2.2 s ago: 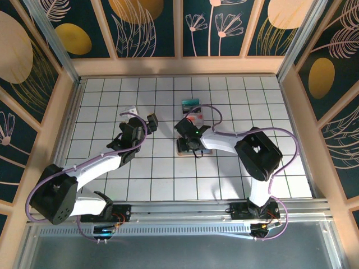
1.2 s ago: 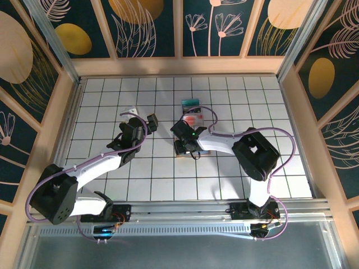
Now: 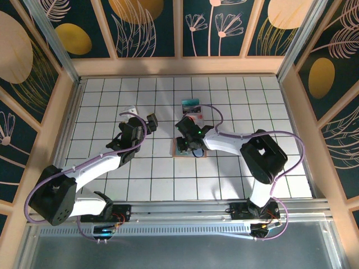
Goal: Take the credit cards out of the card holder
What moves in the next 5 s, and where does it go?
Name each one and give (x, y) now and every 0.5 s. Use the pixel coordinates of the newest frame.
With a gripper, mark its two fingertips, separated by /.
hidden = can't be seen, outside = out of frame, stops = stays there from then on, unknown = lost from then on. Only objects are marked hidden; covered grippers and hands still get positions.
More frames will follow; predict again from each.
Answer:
tan card holder with clear sleeves: (190, 147) (196, 146) (198, 146) (200, 145) (200, 145) (199, 145) (197, 146) (195, 146) stops
teal credit card: (182, 147) (188, 145) (191, 144) (192, 144) (192, 144) (191, 144) (189, 145) (187, 145) stops
robot's left gripper: (130, 120)/(150, 115) (131, 119)/(150, 114) (131, 119)/(150, 114) (130, 118)/(150, 113) (131, 118)/(150, 114) (132, 118)/(151, 114) (132, 118)/(151, 114) (134, 117)/(153, 113) (147, 125)/(167, 127) (154, 134)/(173, 138) (154, 137)/(172, 140)
robot's right gripper: (181, 146)/(184, 146) (186, 145)/(191, 144) (189, 143)/(197, 142) (196, 143)/(205, 142) (204, 144)/(213, 144) (203, 146)/(208, 146) (193, 145)/(197, 144) (199, 145)/(204, 145) (203, 146)/(208, 146) (201, 142)/(205, 141) (201, 135)/(206, 135)

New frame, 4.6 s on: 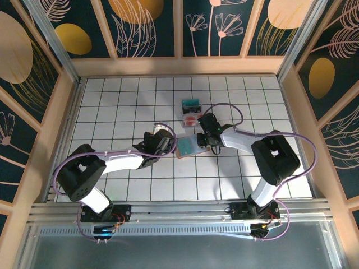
robot's left gripper: (153, 134)/(173, 139) (154, 138)/(173, 141) (154, 142)/(172, 144) stops
robot's right gripper: (201, 142)/(206, 141) (199, 135)/(202, 135) (187, 141)/(189, 142) (185, 143)/(190, 144) (185, 145)/(190, 145) (185, 145)/(190, 145) (185, 146)/(189, 147) (185, 145)/(189, 147) (184, 145)/(187, 146) stops

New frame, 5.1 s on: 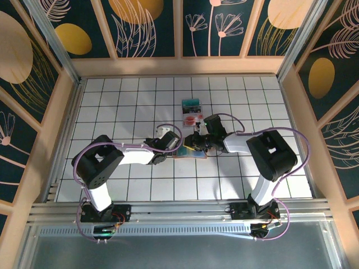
teal credit card: (182, 147) (184, 146) (185, 146) (187, 146) (188, 146) (191, 146) (195, 145) (200, 141) (205, 135) (208, 129) (207, 113)
robot's left gripper: (153, 142)/(171, 143) (153, 142)/(171, 143) (153, 142)/(171, 143) (153, 142)/(171, 143) (153, 142)/(171, 143) (153, 141)/(171, 143) (153, 141)/(171, 143) (153, 141)/(171, 143) (150, 135)/(169, 136) (151, 121)/(170, 120) (167, 113)/(184, 114)
robot's right gripper: (183, 144)/(186, 146) (185, 143)/(187, 144) (187, 143)/(189, 145) (189, 143)/(190, 144) (192, 143)/(192, 144) (195, 144)/(195, 144) (198, 143)/(198, 143) (202, 141)/(203, 141) (209, 134)/(209, 134) (211, 129)/(211, 129) (211, 113)/(211, 113)

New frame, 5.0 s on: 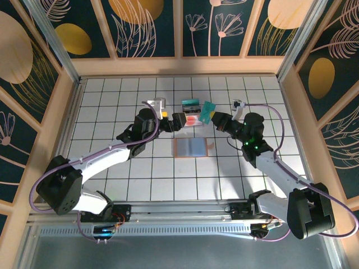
teal credit card: (207, 113) (203, 110) (201, 112) (201, 112) (202, 114) (199, 104) (198, 96) (195, 99) hidden hidden (192, 103)
robot's left gripper: (167, 113)/(184, 114) (184, 110)/(195, 114) (195, 111)/(198, 112) (196, 109)/(196, 109) (199, 113)/(199, 113) (195, 102)/(195, 102) (193, 99)/(193, 99) (193, 98)/(193, 98) (193, 101)/(193, 101) stops
robot's right gripper: (211, 113)/(211, 113) (207, 112)/(207, 112) (205, 113)/(205, 113) (205, 112)/(205, 112) (202, 114)/(205, 114) (210, 113)/(219, 113) (221, 110)/(236, 115) (226, 111)/(242, 117) (228, 112)/(244, 119) stops

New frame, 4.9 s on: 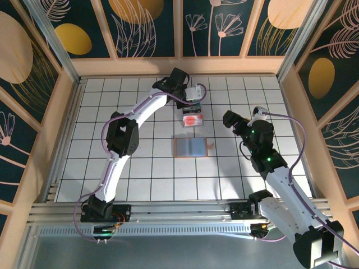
robot's left gripper: (191, 100)/(191, 100) (190, 104)/(190, 104) (191, 99)/(191, 102) (186, 82)/(190, 92) (176, 61)/(189, 77) (147, 70)/(167, 82) (123, 92)/(146, 97) (99, 115)/(122, 110) (83, 132)/(103, 122) (89, 128)/(109, 121) (94, 126)/(115, 122)
robot's right gripper: (228, 112)/(244, 119) (228, 112)/(244, 120) (228, 113)/(244, 120) (229, 112)/(245, 119) (233, 113)/(250, 121) (239, 114)/(255, 123) (237, 115)/(254, 125) (240, 117)/(258, 127) (243, 115)/(262, 124) (246, 118)/(267, 125) (256, 118)/(277, 126)

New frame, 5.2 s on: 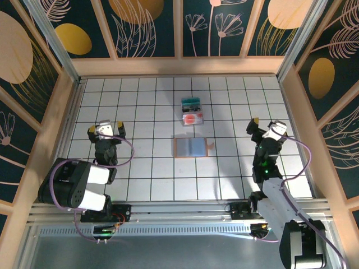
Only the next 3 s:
robot's right gripper: (258, 119)/(278, 128) (259, 121)/(278, 130) (258, 122)/(277, 130) (250, 122)/(269, 128) (245, 123)/(264, 127) (241, 120)/(260, 122) (241, 120)/(259, 121)

